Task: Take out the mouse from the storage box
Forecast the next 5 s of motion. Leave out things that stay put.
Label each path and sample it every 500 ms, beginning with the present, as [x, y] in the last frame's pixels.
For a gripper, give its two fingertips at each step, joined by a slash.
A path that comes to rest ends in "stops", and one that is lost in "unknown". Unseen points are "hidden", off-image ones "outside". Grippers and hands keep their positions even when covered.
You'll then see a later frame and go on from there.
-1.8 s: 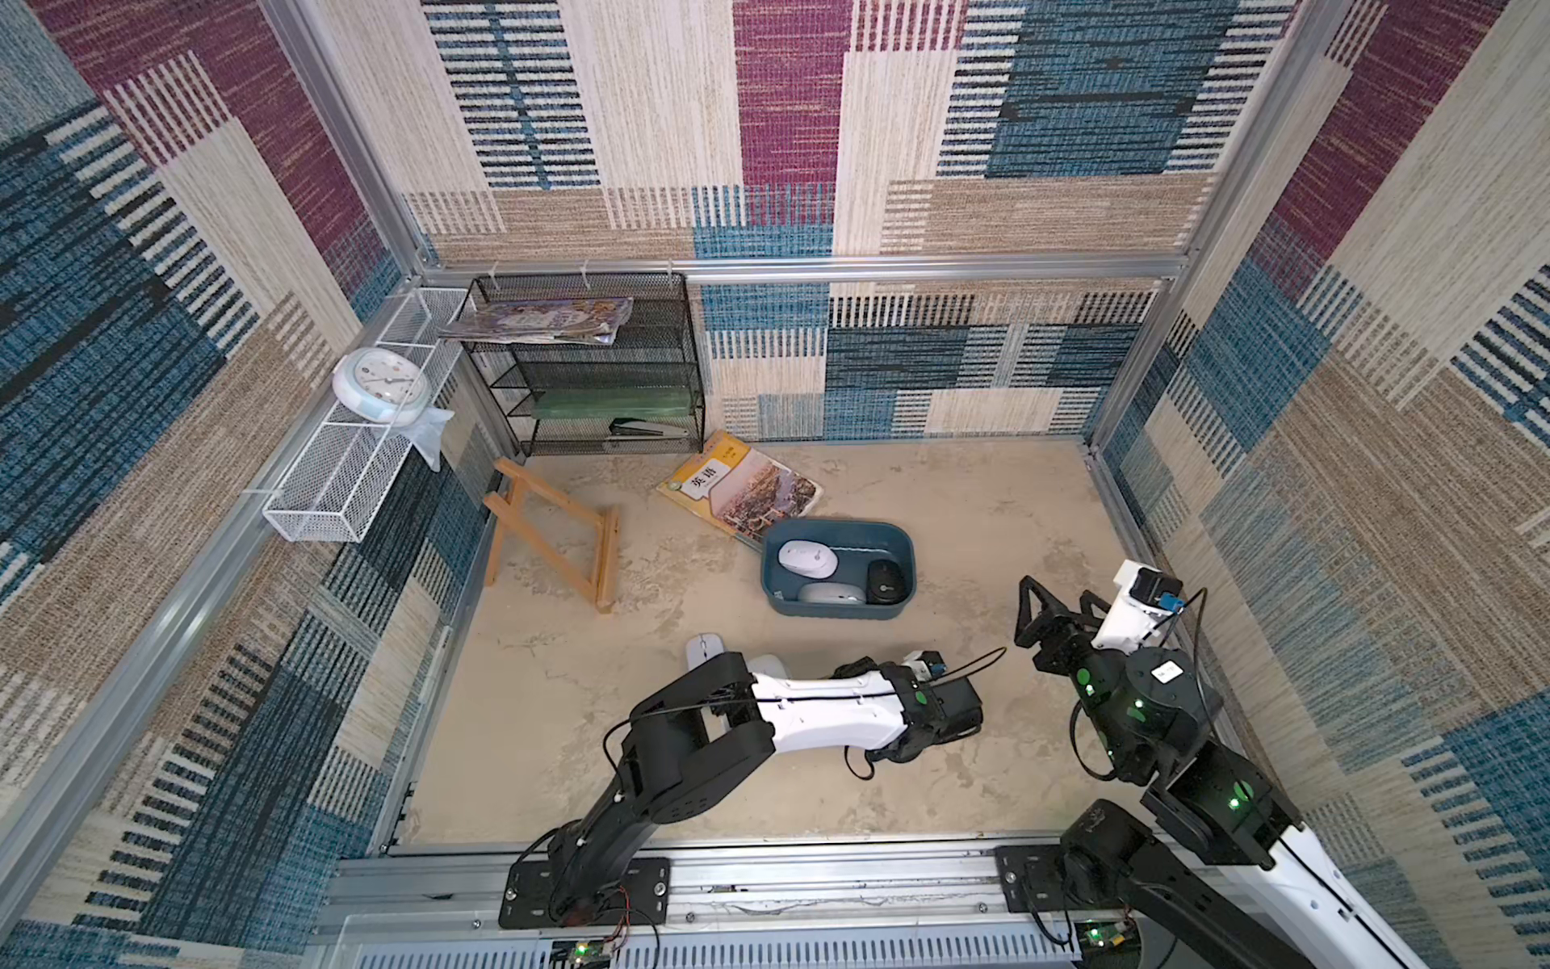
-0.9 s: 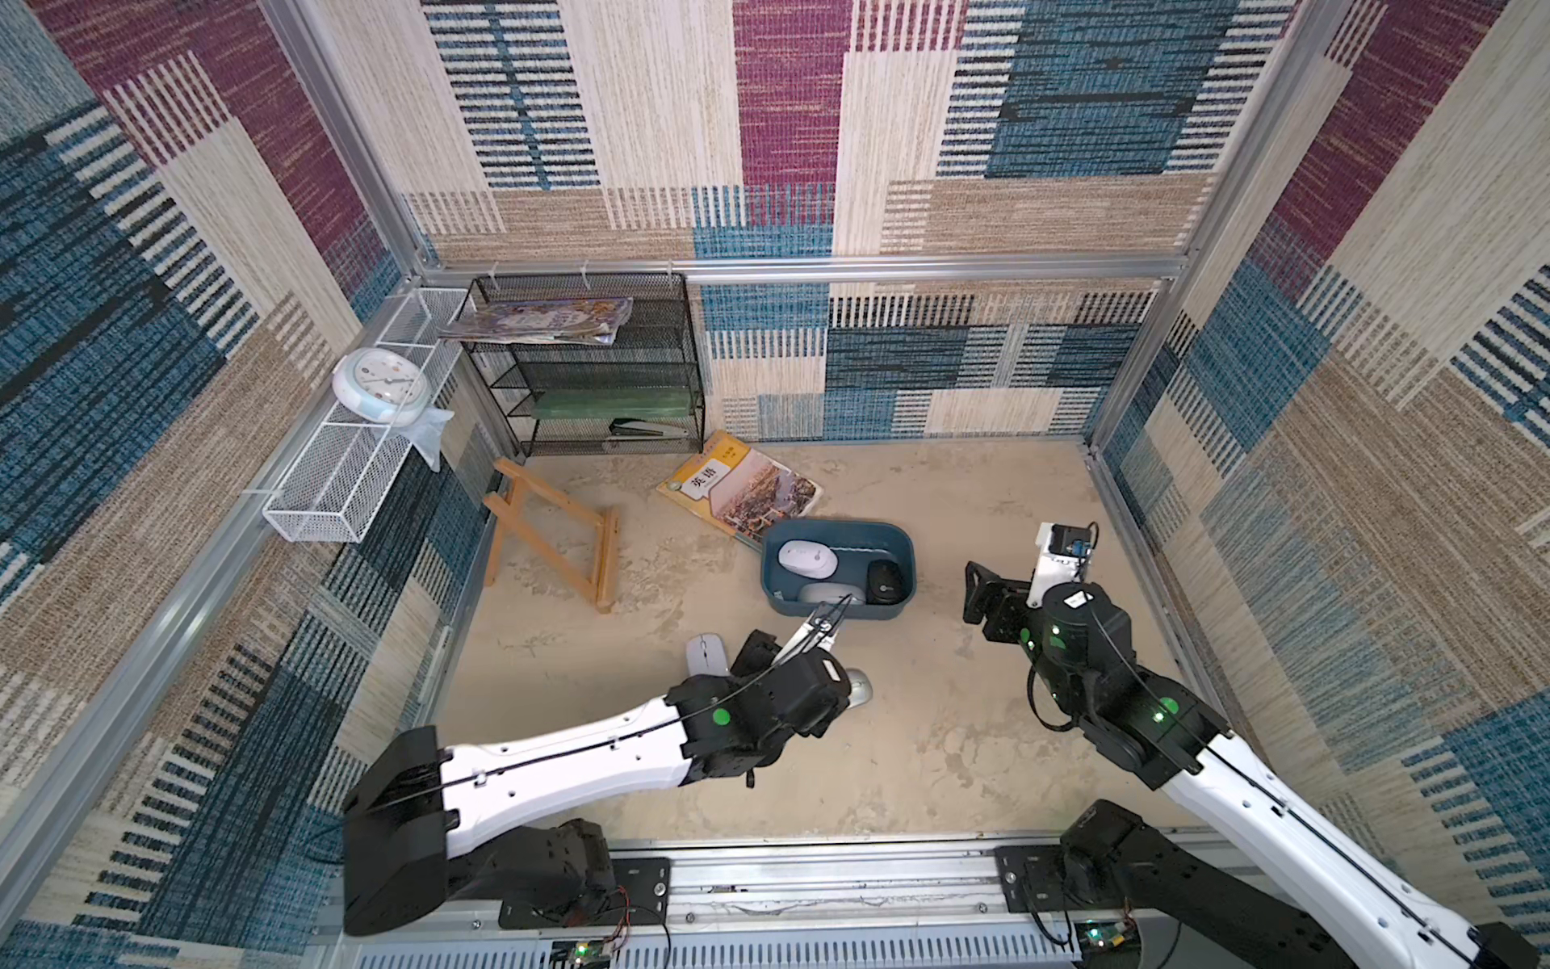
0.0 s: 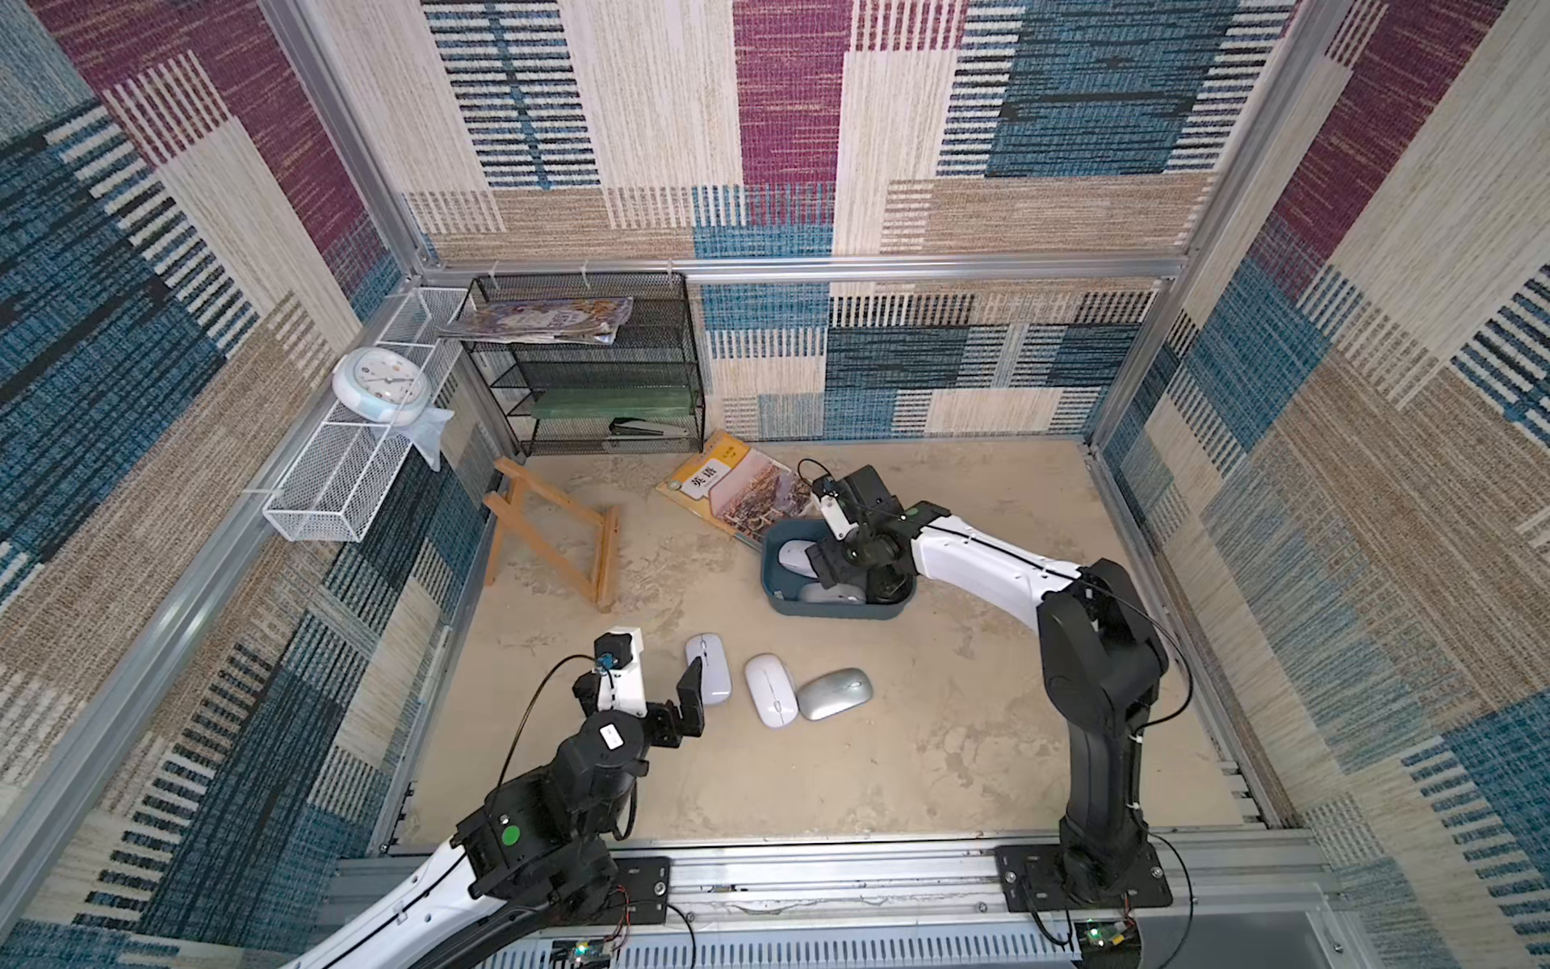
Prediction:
pale lavender rounded mouse: [806, 560] [806, 560] [805, 560] [800, 561] [793, 554] [814, 556] [852, 577] [883, 624] [900, 651] [905, 660] [904, 665]
robot's right gripper: [814, 566]/[858, 541] [800, 574]/[836, 543] [797, 575]/[821, 552] [791, 585]/[816, 557] [790, 575]/[810, 552] [805, 565]/[829, 541] [843, 600]/[873, 579] [873, 644]/[905, 629] [888, 669]/[922, 661] stops

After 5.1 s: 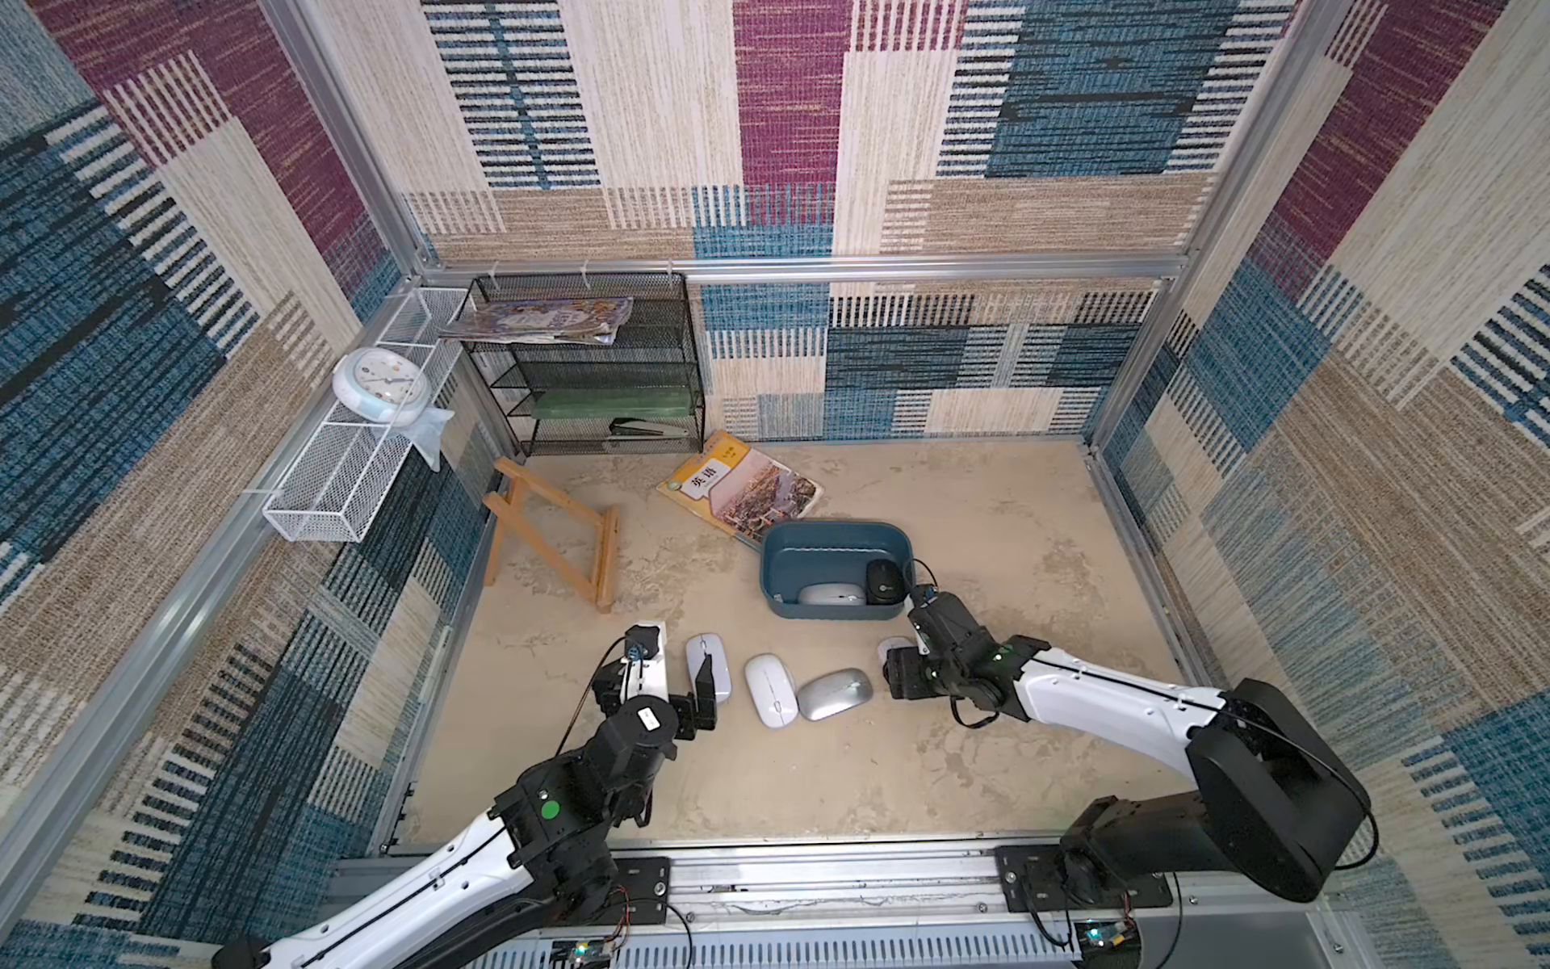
black mouse: [884, 581] [884, 581] [884, 581] [884, 581] [884, 581] [884, 581] [882, 581] [879, 577] [877, 574] [862, 557] hidden
robot's left gripper: [638, 653]/[709, 659] [664, 639]/[735, 651] [774, 577]/[839, 598] [841, 577]/[897, 587] [856, 582]/[905, 586] [861, 585]/[903, 587] [858, 589]/[895, 589] [842, 578]/[899, 582] [853, 581]/[891, 585] [843, 563]/[878, 567] [802, 577]/[841, 581]
robot's right gripper: [885, 671]/[928, 667] [896, 625]/[946, 620] [943, 618]/[1002, 620] [954, 642]/[1014, 646] stops

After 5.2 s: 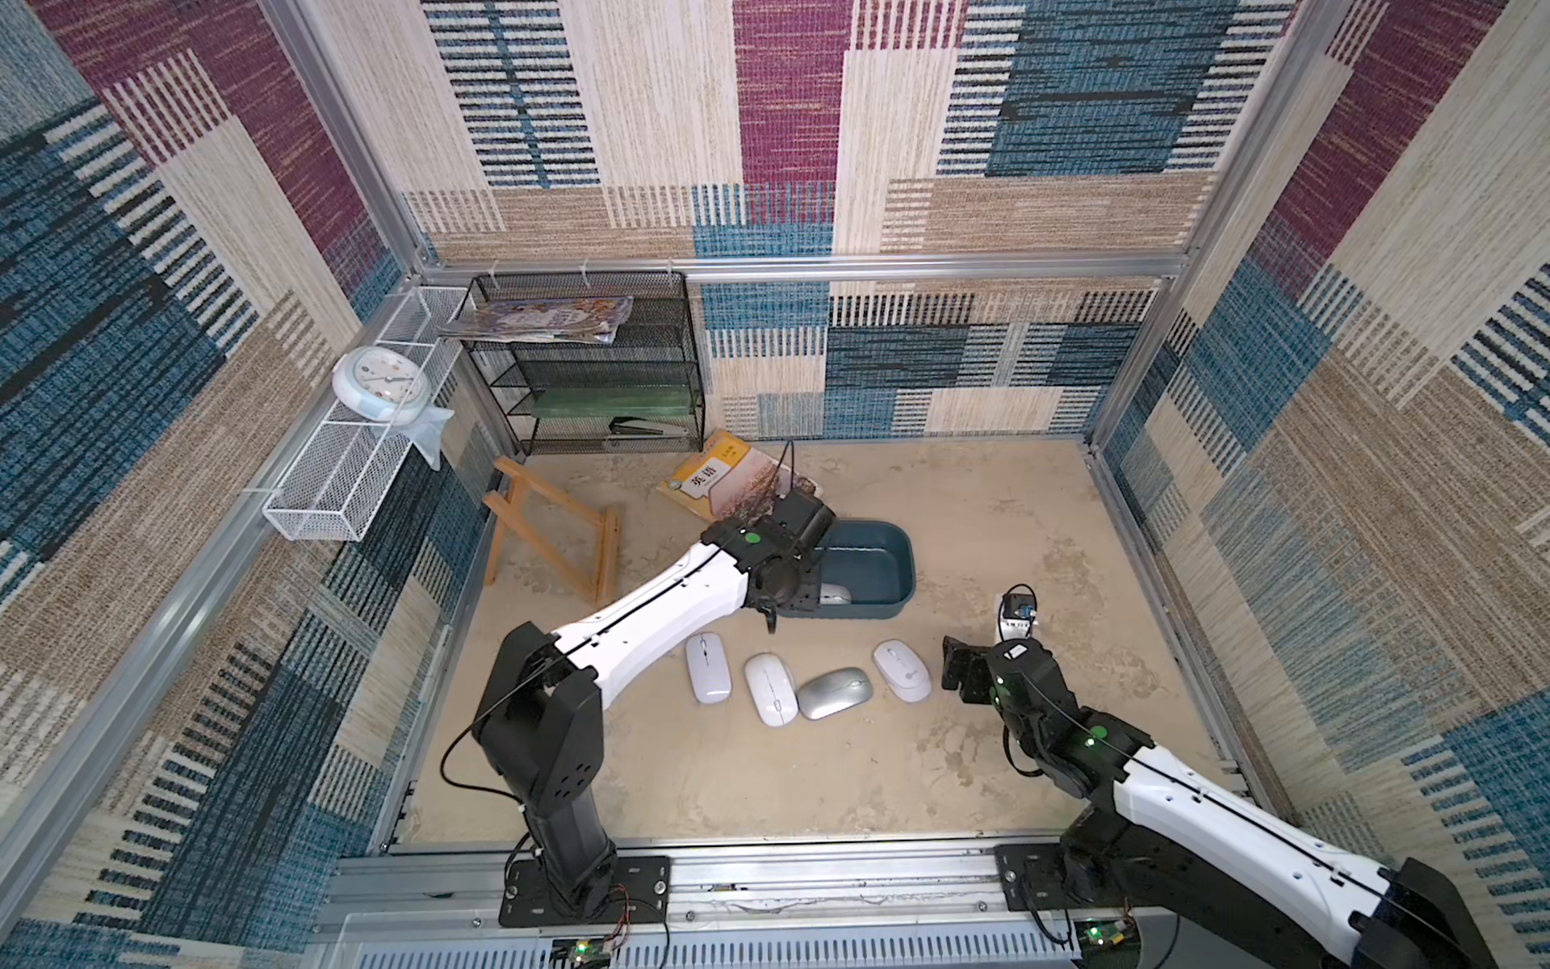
robot's left gripper: [770, 591]/[810, 593] [660, 653]/[700, 642] [638, 694]/[674, 675] [652, 685]/[687, 669] [665, 675]/[701, 662] [621, 668]/[676, 647] [614, 675]/[670, 652] [596, 674]/[658, 648] stops
robot's right gripper: [947, 641]/[1007, 646] [941, 638]/[1001, 641] [930, 624]/[990, 627] [925, 615]/[984, 618] [894, 595]/[953, 590] [850, 575]/[902, 556] [818, 579]/[861, 550] [798, 595]/[834, 563] [811, 576]/[849, 550] [827, 582]/[864, 556] [841, 594]/[878, 575]

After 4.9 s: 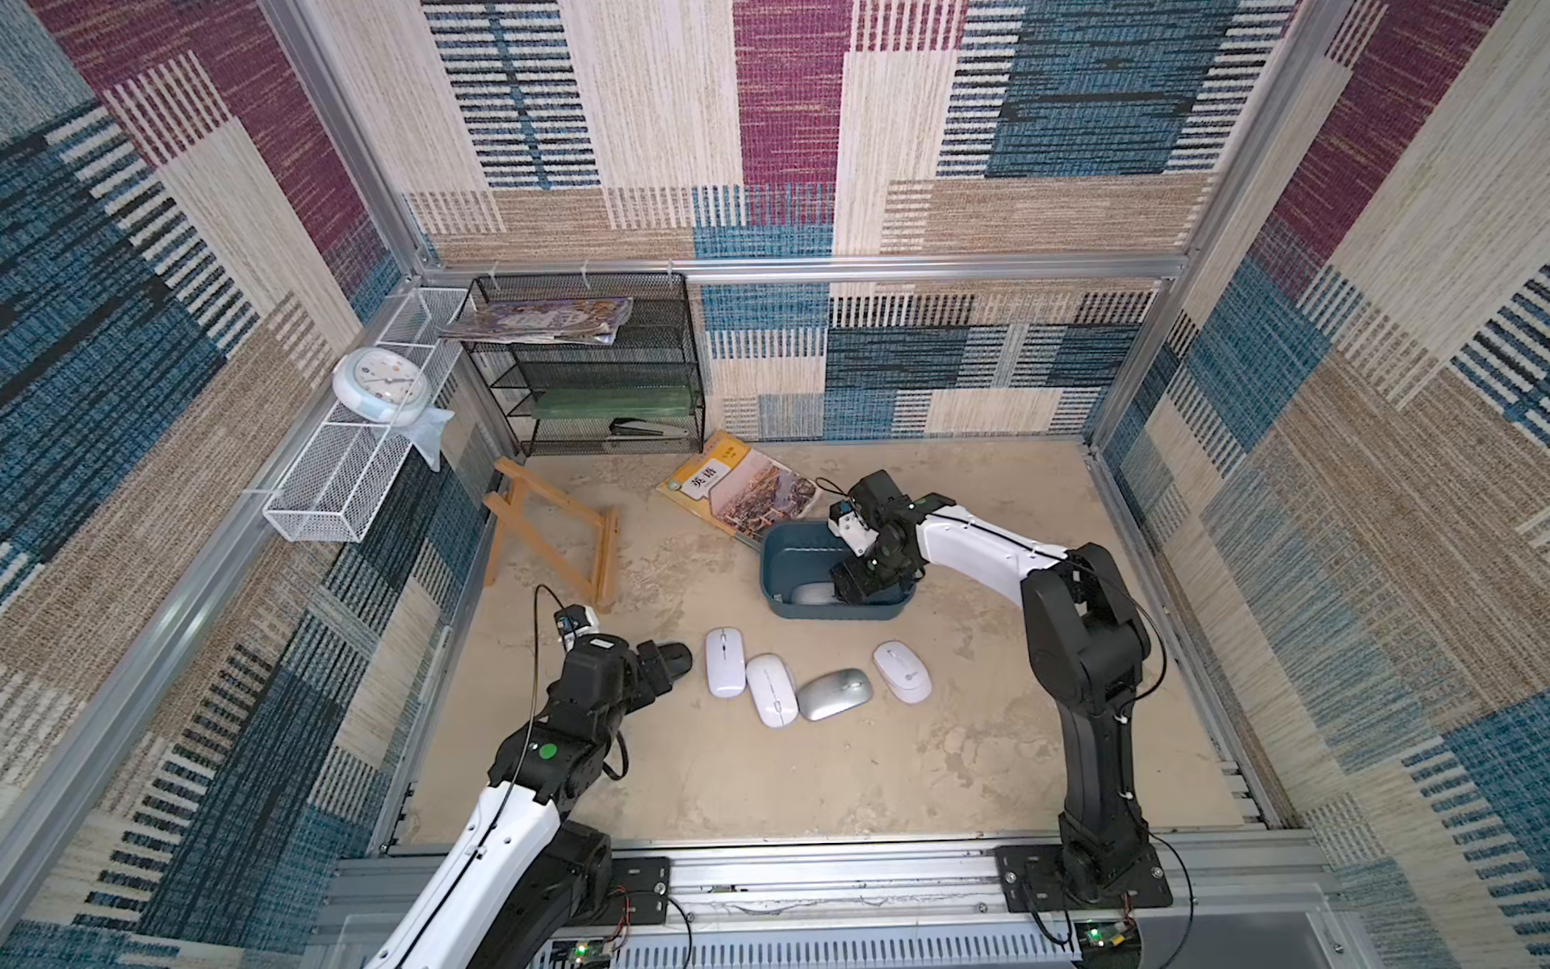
robot's right gripper: [839, 597]/[876, 576] [836, 578]/[873, 561] [833, 562]/[871, 543] [816, 560]/[859, 559] [800, 567]/[842, 580] [808, 572]/[852, 585] [792, 566]/[833, 579] [797, 557]/[841, 564] [777, 573]/[823, 573] stops

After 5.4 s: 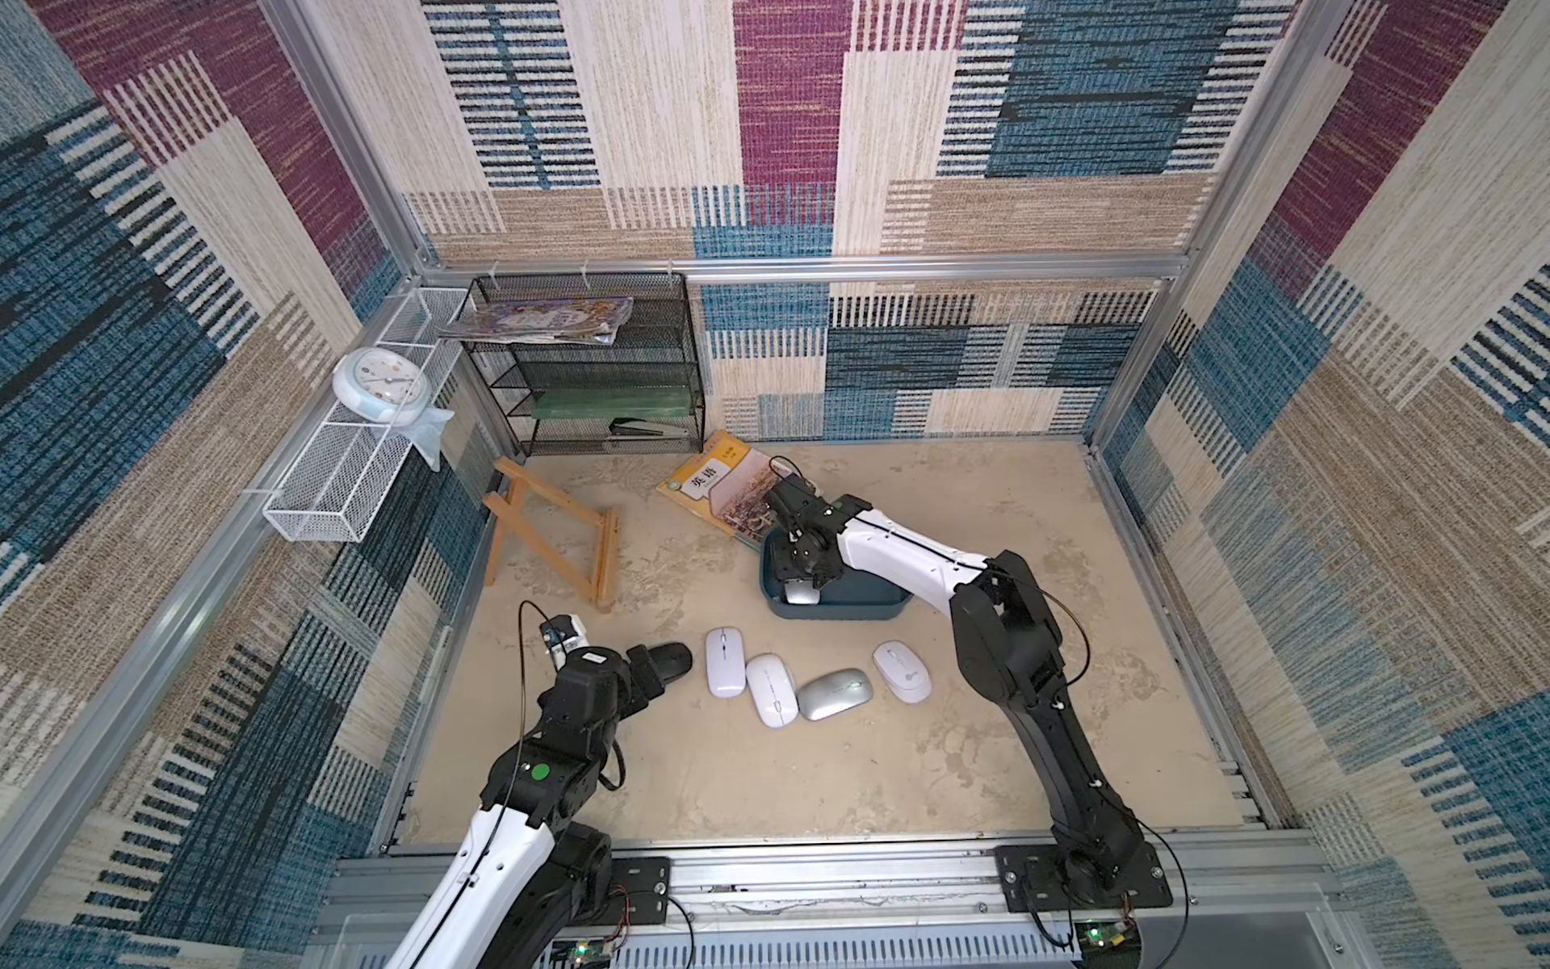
flat silver mouse: [802, 577] [815, 564] [858, 550] [925, 557] [946, 581] [954, 601] stops
robot's right gripper: [780, 571]/[814, 567] [790, 548]/[825, 545] [835, 530]/[871, 529] [905, 539]/[942, 543] [936, 564]/[973, 570] [937, 592]/[973, 598] [937, 593]/[973, 599] [936, 584]/[987, 593] [937, 581]/[991, 589] [951, 549]/[1010, 557] [967, 546]/[1029, 550]

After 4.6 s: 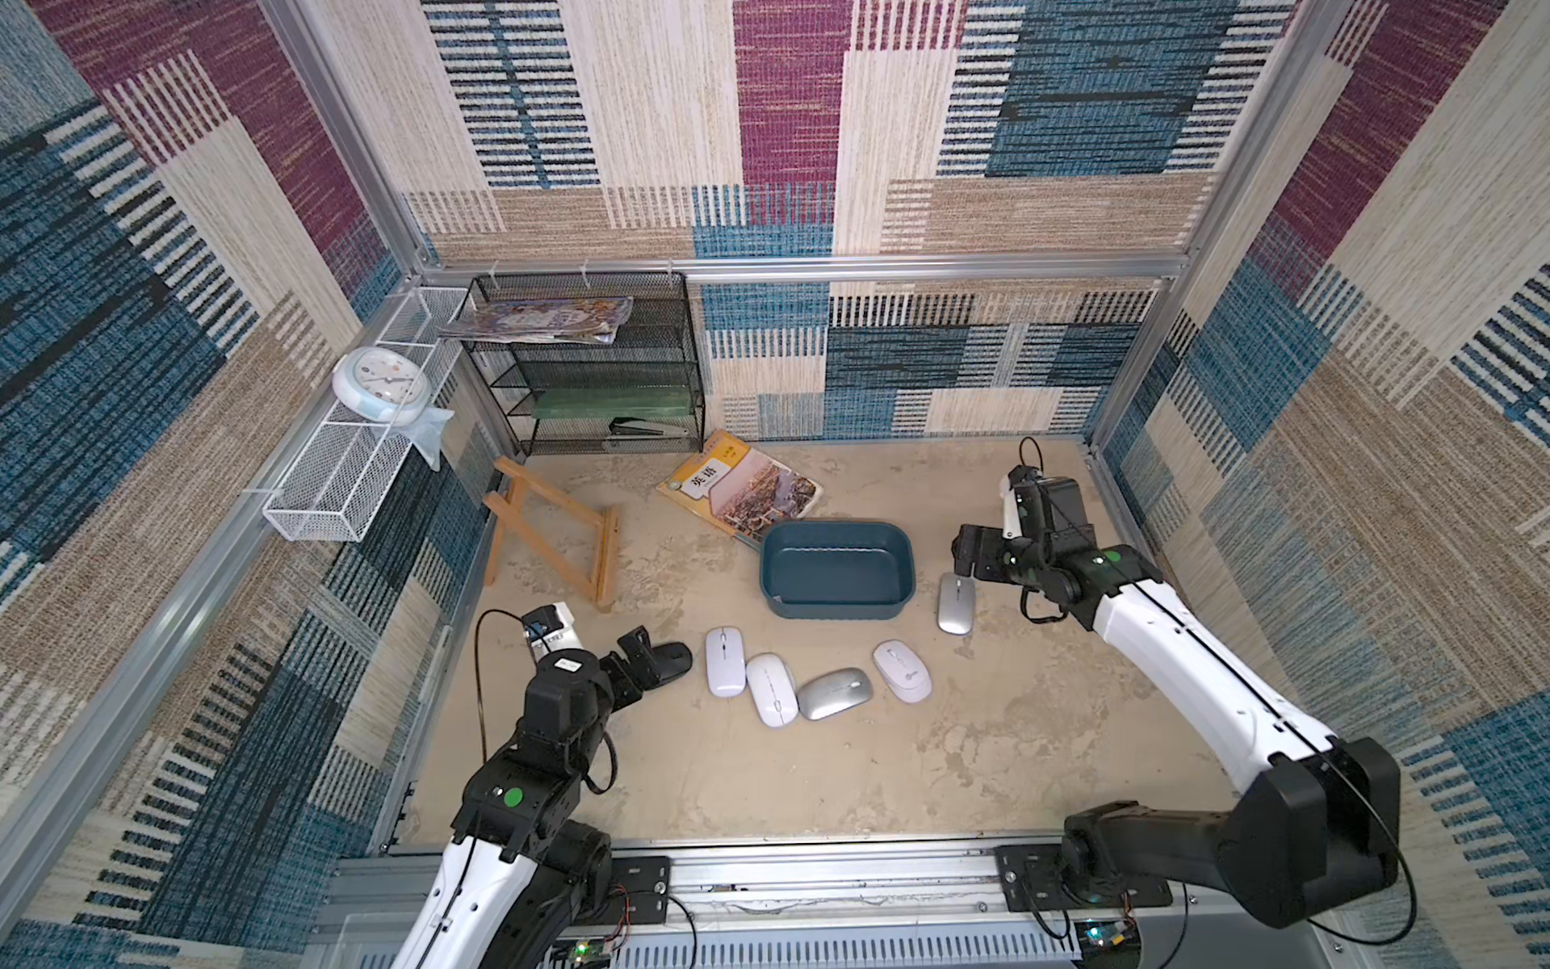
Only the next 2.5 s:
robot's left gripper: [583, 662]/[644, 632] [574, 666]/[627, 627] [535, 640]/[589, 591] [549, 592]/[618, 567] [567, 602]/[632, 592] [584, 587]/[645, 583]
robot's right gripper: [954, 546]/[1013, 553] [967, 555]/[1029, 559] [979, 555]/[1042, 562] [998, 534]/[1068, 539] [1002, 556]/[1072, 562] [1013, 576]/[1082, 582]

